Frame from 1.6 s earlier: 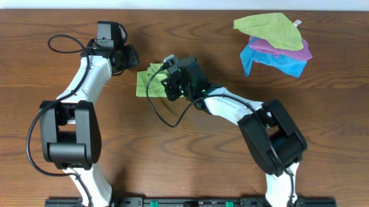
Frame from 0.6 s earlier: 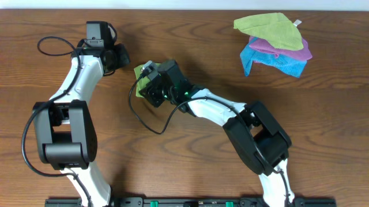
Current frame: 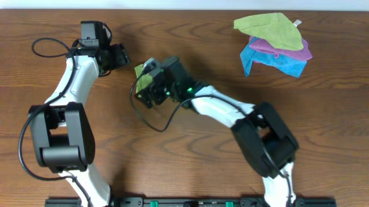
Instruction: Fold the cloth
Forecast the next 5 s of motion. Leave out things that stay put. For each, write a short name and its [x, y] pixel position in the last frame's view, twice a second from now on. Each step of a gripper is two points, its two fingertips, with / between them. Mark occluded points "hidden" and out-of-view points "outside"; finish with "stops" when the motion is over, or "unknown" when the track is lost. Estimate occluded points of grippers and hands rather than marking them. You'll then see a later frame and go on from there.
small folded green cloth: [158, 80] [158, 80] [158, 80] [158, 80] [152, 70] [138, 44] [124, 18] [114, 16] [105, 19] [105, 29] [105, 38]
robot's left gripper: [110, 62]/[127, 55] [108, 72]/[129, 60] [120, 88]/[138, 75] [129, 100]/[144, 86] [144, 93]/[158, 82] [154, 79]/[154, 78] [120, 17]/[121, 17] [112, 13]/[112, 13] [103, 15]/[103, 15] [106, 31]/[106, 31] [108, 49]/[117, 39]
robot's right gripper: [135, 96]/[153, 81] [193, 77]/[215, 67] [234, 116]/[258, 110] [237, 122]/[260, 121] stops

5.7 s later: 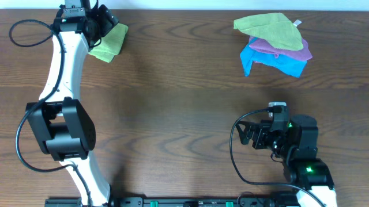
robot's left gripper: [94, 37]/[112, 19] [106, 44]/[126, 29] [99, 54]/[124, 42] [88, 105]/[116, 95] [89, 138]/[117, 131] [90, 153]/[119, 150] stops
robot's right gripper: [237, 122]/[260, 122] [237, 122]/[260, 122] [237, 122]/[260, 122] [237, 122]/[260, 122] [237, 122]/[260, 122] [237, 122]/[260, 122] [237, 122]/[260, 122] [241, 129]/[265, 130] [252, 139]/[280, 140] [256, 135]/[285, 135] [257, 134]/[286, 133]

